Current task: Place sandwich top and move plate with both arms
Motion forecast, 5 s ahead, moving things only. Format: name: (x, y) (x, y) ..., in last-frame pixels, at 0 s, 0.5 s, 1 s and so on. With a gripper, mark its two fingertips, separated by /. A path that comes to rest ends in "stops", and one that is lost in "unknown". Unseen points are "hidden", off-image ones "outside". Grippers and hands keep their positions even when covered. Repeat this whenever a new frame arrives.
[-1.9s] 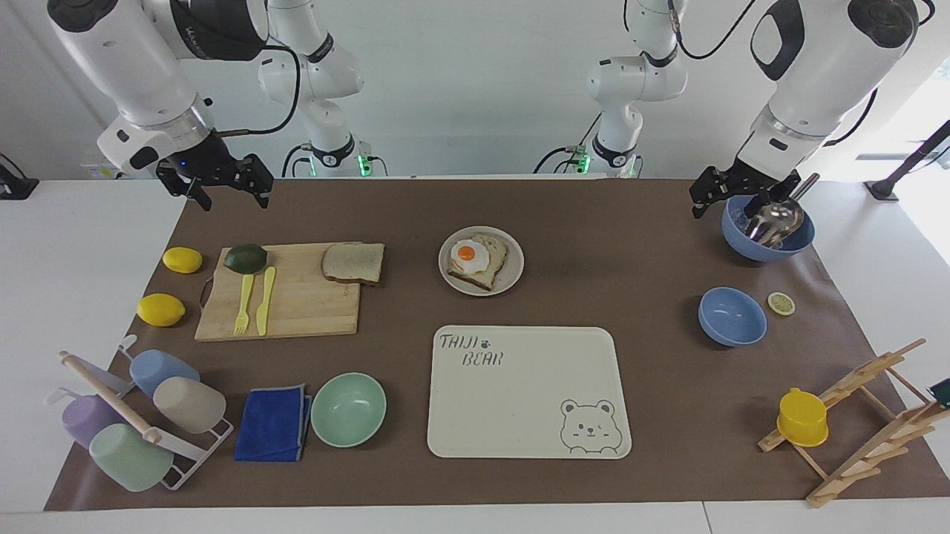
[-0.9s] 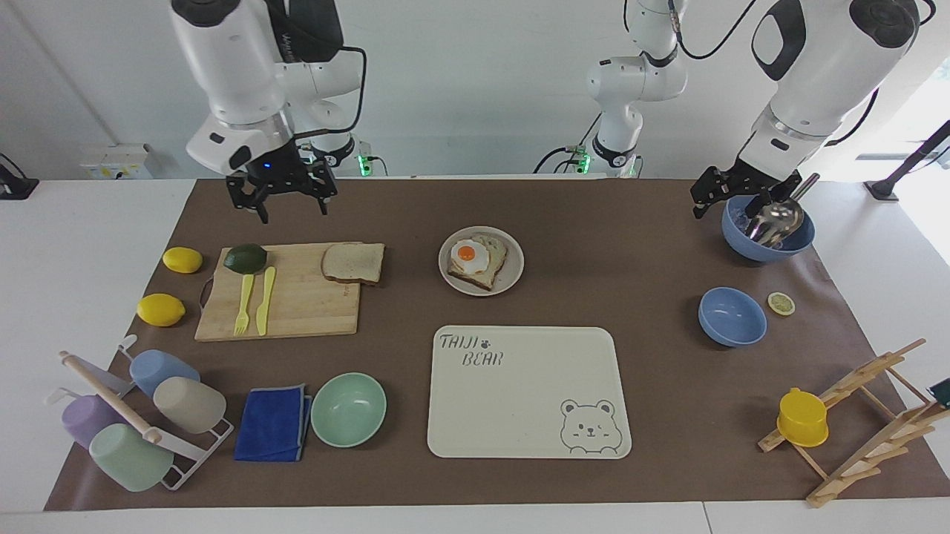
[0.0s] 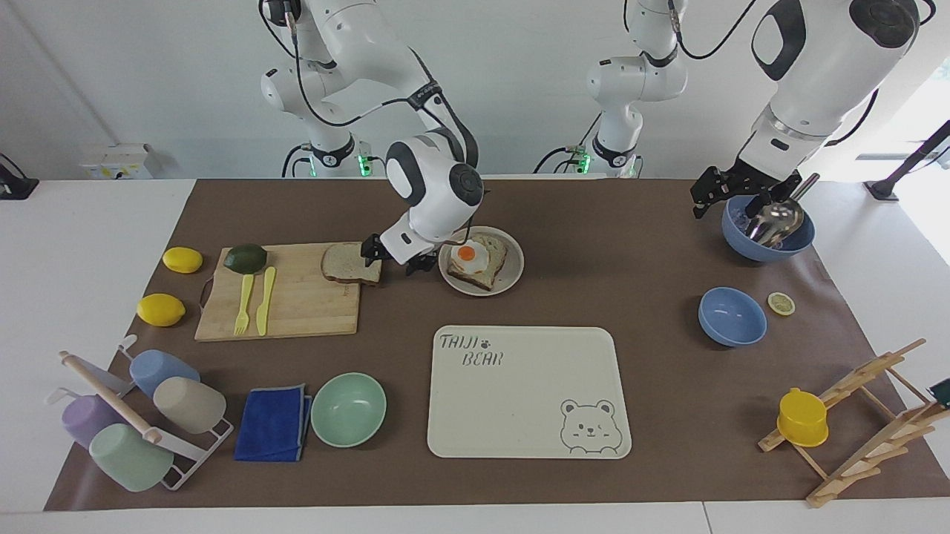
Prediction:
plain bread slice: (353, 263) (353, 263) (353, 263) (348, 263) (342, 263) (379, 260) (456, 254) (465, 251) (474, 251) stops
robot's left gripper: (700, 214)/(749, 213) (700, 214)/(749, 213) (698, 214)/(746, 213) (697, 214)/(746, 213) (696, 215)/(745, 213) (697, 215)/(746, 213) (695, 221)/(743, 220) (698, 227)/(745, 225) (686, 233)/(731, 232) (668, 240)/(712, 240) (578, 249)/(618, 248)
robot's right gripper: (368, 264)/(405, 272) (359, 262)/(395, 271) (352, 261)/(387, 269) (349, 262)/(377, 269) (359, 264)/(364, 266) (397, 253)/(399, 254) (474, 246)/(477, 246) (487, 240)/(489, 240) (491, 240)/(498, 240) (464, 247)/(506, 249) (312, 220)/(364, 225)

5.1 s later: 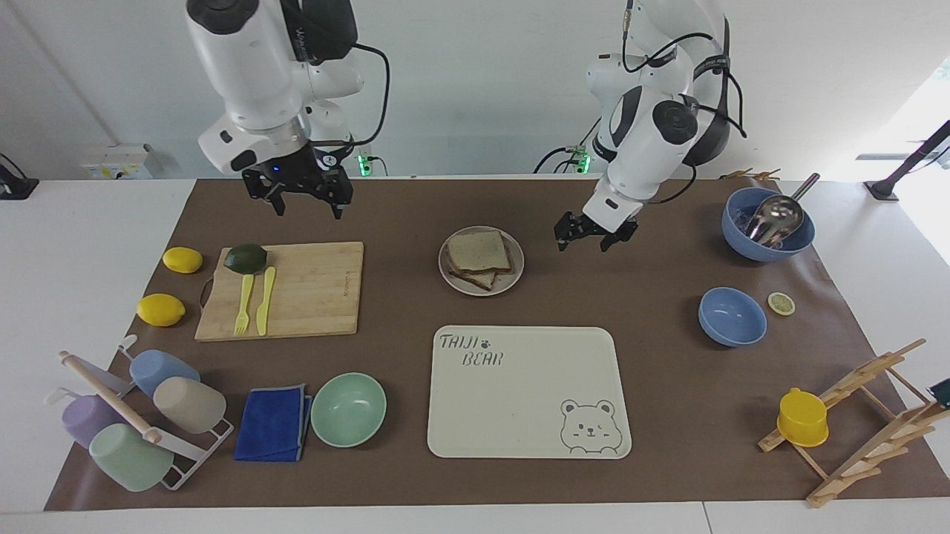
plain bread slice: (478, 251) (478, 251) (478, 251) (478, 251) (478, 251) (477, 252) (512, 273) (543, 342) (545, 390) stops
round white plate: (481, 261) (481, 261) (481, 261) (481, 261) (481, 261) (481, 262) (516, 282) (549, 352) (551, 400) (550, 400) (547, 393)
bread slice with fried egg: (477, 261) (477, 261) (477, 261) (477, 261) (477, 261) (477, 262) (512, 283) (544, 354) (546, 400) (546, 400) (542, 394)
robot's left gripper: (560, 250)/(598, 250) (519, 253)/(551, 253) (514, 251)/(539, 251) (511, 255)/(534, 255) (512, 257)/(525, 257) (515, 257)/(517, 257) (559, 271)/(561, 271) (592, 338)/(594, 338) (594, 382)/(595, 382) (592, 381)/(594, 381) (588, 375)/(592, 374)
robot's right gripper: (281, 211)/(334, 214) (220, 207)/(273, 207) (214, 208)/(268, 207) (195, 204)/(248, 205) (189, 206)/(243, 205) stops

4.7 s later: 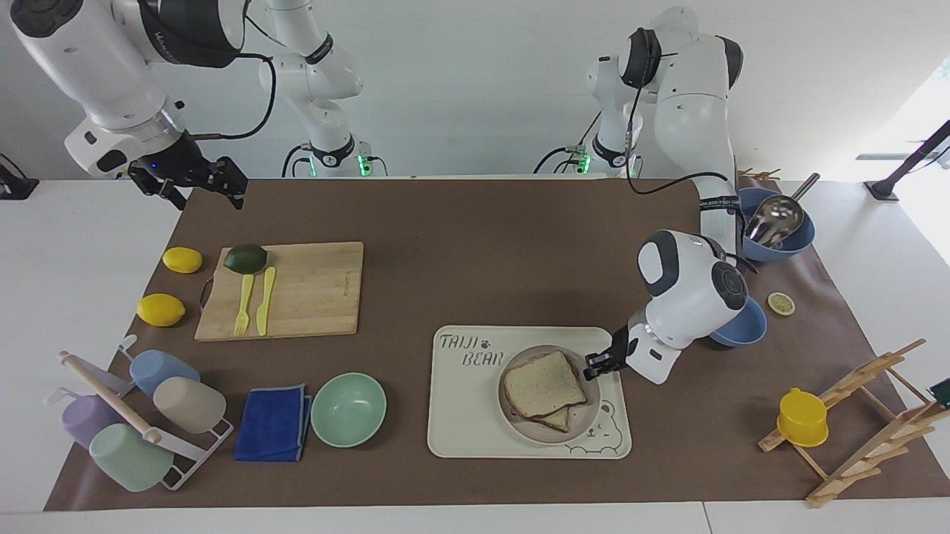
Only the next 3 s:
robot's left gripper: (590, 378)/(592, 377) (586, 375)/(601, 373) (652, 333)/(693, 327) (698, 247)/(744, 242) (679, 226)/(723, 223) (689, 223)/(737, 219) (693, 208)/(742, 204)

